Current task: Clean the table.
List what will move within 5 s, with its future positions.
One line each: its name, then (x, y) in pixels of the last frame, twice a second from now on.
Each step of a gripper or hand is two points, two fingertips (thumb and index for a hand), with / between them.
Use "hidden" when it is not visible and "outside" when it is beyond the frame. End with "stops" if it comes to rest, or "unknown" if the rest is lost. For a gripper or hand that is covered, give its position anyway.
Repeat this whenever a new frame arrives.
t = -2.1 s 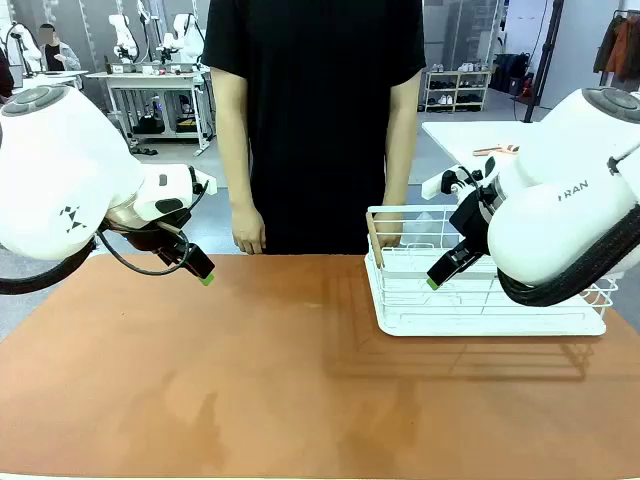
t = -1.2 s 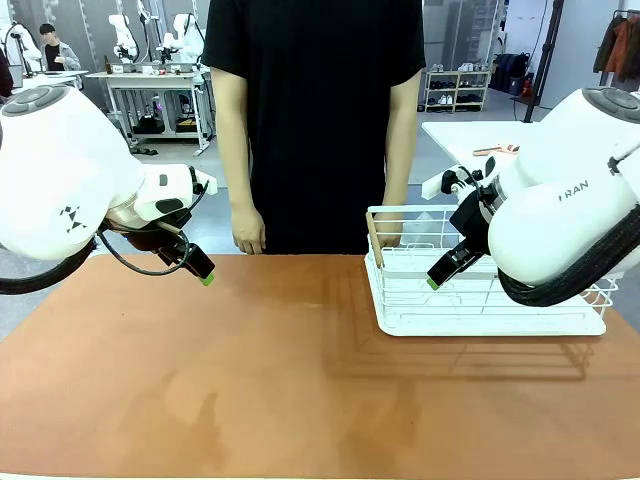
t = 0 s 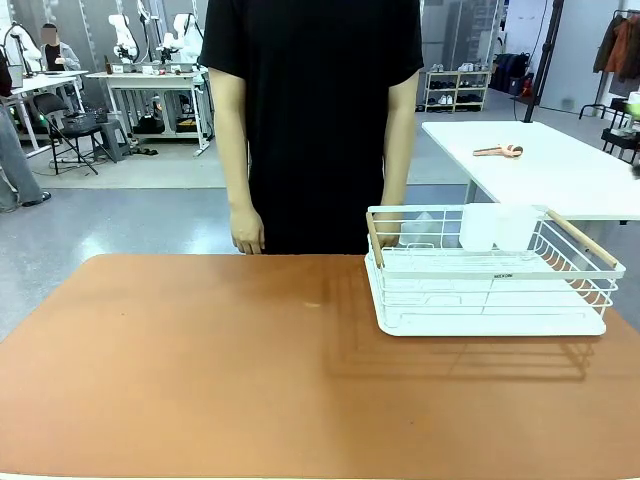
pink-handled lint roller: (500, 150) (500, 150) (500, 150) (500, 150) (500, 150) (500, 150) (500, 150) (505, 138) (443, 139) (352, 157) (299, 172)
hand on the left: (263, 248)/(257, 254) (262, 248)/(256, 254) (260, 248)/(254, 254) (269, 252)/(262, 258) (297, 250)/(290, 257) (339, 238)/(331, 244) (387, 221)/(377, 229) (379, 219)/(367, 226) (354, 221)/(346, 226) (341, 187)/(345, 199) (299, 162)/(305, 179)
hand on the right: (373, 243)/(379, 250) (372, 243)/(378, 250) (369, 242)/(375, 250) (368, 224)/(374, 232) (393, 203)/(399, 210) (433, 179)/(441, 183) (474, 149)/(487, 148) (488, 143)/(492, 148) (429, 139)/(436, 160) (360, 143)/(362, 158) (303, 151)/(299, 167)
robot's right gripper: (634, 166)/outside outside stops

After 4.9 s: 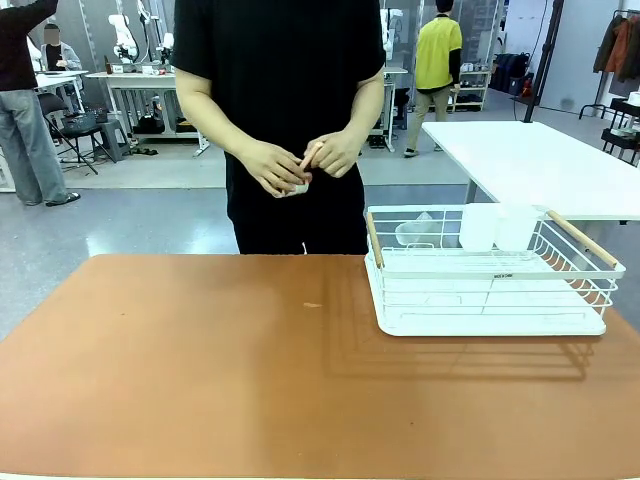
pink-handled lint roller: (303, 174) (283, 165) (196, 175) (187, 179) (179, 184) (170, 188) (158, 187) (159, 187) (160, 187) (159, 186) (152, 186)
hand on the left: (302, 163)/(309, 179) (287, 160)/(291, 178) (204, 172)/(197, 189) (194, 175)/(190, 192) (185, 179)/(183, 194) (175, 182)/(176, 197) (163, 182)/(166, 197) (164, 182)/(167, 197) (165, 181)/(168, 196) (163, 181)/(167, 196) (157, 181)/(161, 196)
hand on the right: (308, 150)/(303, 166) (282, 153)/(284, 169) (359, 233)/(362, 242) (368, 236)/(372, 244) (377, 238)/(381, 246) (386, 241)/(391, 248) (364, 243)/(371, 250) (362, 243)/(369, 250) (367, 243)/(374, 250) (372, 243)/(378, 250) (374, 243)/(380, 250)
robot's left gripper: outside outside outside outside outside outside (3, 115)/outside (60, 151)/(42, 205) (94, 150)/(76, 201) (115, 151)/(97, 200) (124, 155)/(107, 201)

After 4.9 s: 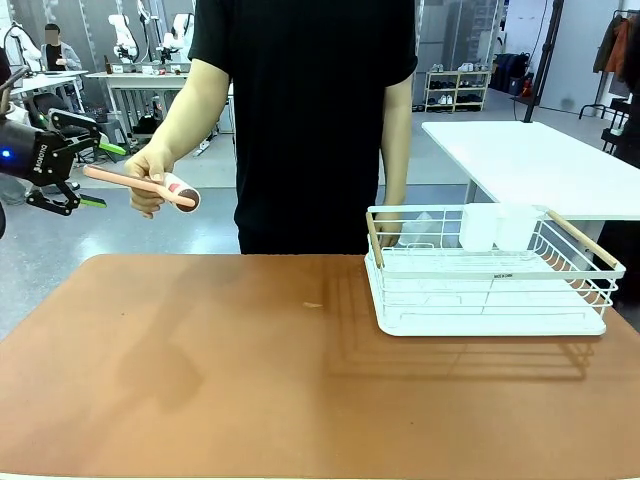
white wire dish rack: (490, 272) (490, 272) (490, 272) (490, 272) (490, 272) (490, 272) (490, 272) (490, 271) (488, 267) (484, 257) (402, 216)
hand on the left: (158, 181)/(162, 196) (154, 181)/(158, 196) (151, 181)/(155, 196) (151, 179)/(155, 195) (137, 173)/(130, 183) (223, 224)/(212, 229) (289, 238)/(287, 242) (350, 241)/(344, 261) (379, 237)/(362, 274) (378, 223)/(361, 250) (309, 191)/(287, 215)
hand on the right: (374, 243)/(380, 250) (374, 243)/(380, 250) (374, 243)/(380, 250) (373, 243)/(379, 250) (373, 243)/(379, 250) (374, 243)/(380, 250) (455, 220)/(469, 220) (529, 209)/(547, 217) (545, 206)/(557, 235) (544, 211)/(555, 238) (470, 180)/(487, 207)
robot's left gripper: (122, 154)/(105, 201) (127, 162)/(116, 192) (125, 171)/(121, 183) stops

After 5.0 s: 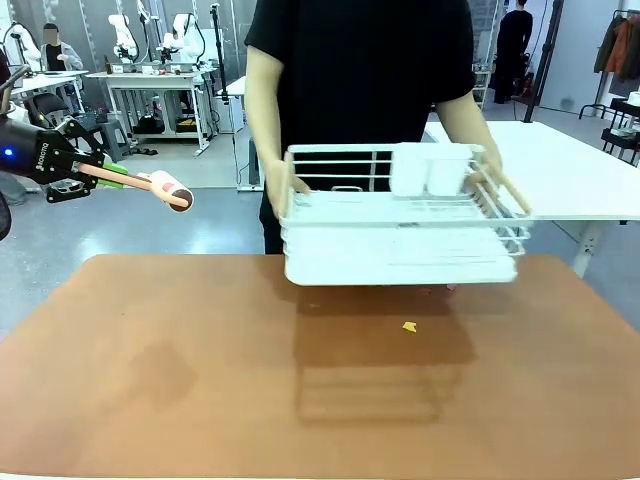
pink-handled lint roller: (147, 185) (147, 185) (147, 185) (147, 185) (147, 185) (180, 200) (236, 225) (291, 250) (310, 253) (335, 262) (359, 278)
white wire dish rack: (402, 216) (351, 200) (300, 189) (278, 182) (277, 176) (282, 173) (293, 174) (304, 174) stops
hand on the left: (309, 191)/(287, 215) (270, 185)/(251, 204) (232, 176)/(217, 194) (219, 170)/(207, 189) (221, 169)/(212, 187) (226, 168)/(218, 186) (234, 167)/(225, 185) (241, 166)/(232, 184) (242, 166)/(233, 184) (242, 166)/(233, 184) outside
hand on the right: (470, 180)/(487, 207) (422, 179)/(437, 202) (373, 176)/(385, 196) (352, 172)/(363, 192) (351, 167)/(361, 188) (355, 165)/(365, 185) (364, 164)/(373, 184) (373, 163)/(381, 182) stops
robot's left gripper: (124, 172)/(120, 183) (124, 172)/(120, 183) (124, 172)/(120, 183) (124, 172)/(120, 183) (124, 172)/(120, 183) (153, 177)/(148, 187) (258, 218)/(250, 224) (279, 228)/(272, 234) (280, 229)/(273, 235) (330, 240)/(323, 246) (350, 257)/(342, 261)

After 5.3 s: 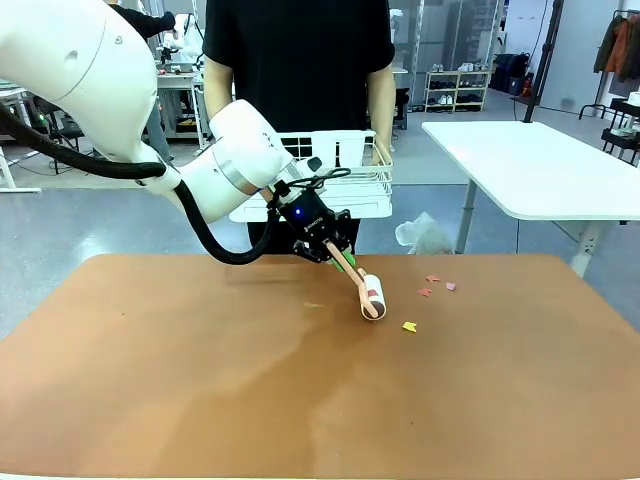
pink-handled lint roller: (363, 285) (369, 294) (409, 299) (474, 305) (499, 292) (491, 268) (387, 234) (337, 245) (340, 254) (362, 263) (390, 272)
robot's left gripper: (352, 265)/(344, 269) (360, 274)/(352, 279) (389, 279)/(381, 285) (463, 287)/(454, 292) (488, 286)/(479, 291) (493, 236)/(483, 243) (374, 213)/(366, 219) (325, 223)/(316, 227) (334, 234)/(326, 238) (344, 245)/(336, 248) (367, 255)/(358, 258)

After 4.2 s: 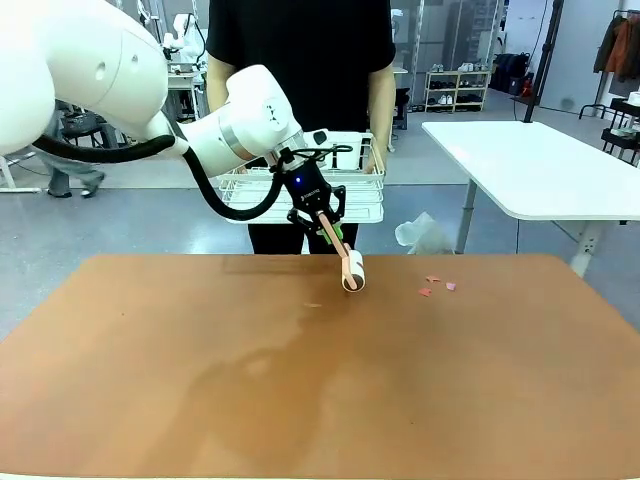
pink-handled lint roller: (345, 258) (373, 267) (401, 276) (446, 281) (477, 281) (489, 273) (448, 209) (319, 204) (283, 215) (284, 214) (307, 226)
robot's left gripper: (339, 237)/(331, 241) (350, 252)/(342, 255) (384, 257)/(376, 261) (438, 262)/(430, 266) (471, 262)/(462, 267) (479, 255)/(470, 260) (444, 180)/(435, 185) (302, 177)/(294, 180) (266, 198)/(258, 202) (274, 191)/(267, 194) (301, 206)/(293, 209)

